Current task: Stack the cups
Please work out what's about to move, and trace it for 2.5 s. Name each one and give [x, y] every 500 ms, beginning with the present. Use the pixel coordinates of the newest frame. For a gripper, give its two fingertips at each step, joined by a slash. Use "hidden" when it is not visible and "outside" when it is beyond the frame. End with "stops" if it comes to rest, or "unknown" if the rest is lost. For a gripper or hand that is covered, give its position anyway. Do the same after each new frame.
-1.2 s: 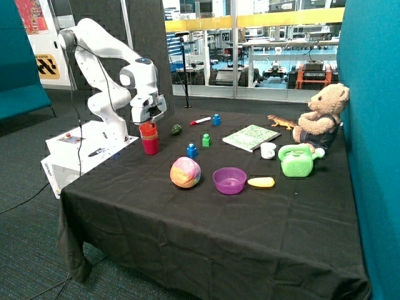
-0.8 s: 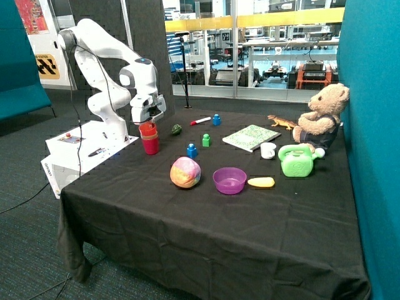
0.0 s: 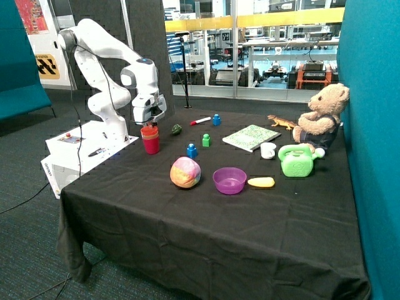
gripper: [152, 128]/[155, 126] [151, 129]/[155, 126] [150, 126]/[155, 122] [153, 123]/[160, 117] [160, 121]/[165, 115] [164, 121]/[168, 116]

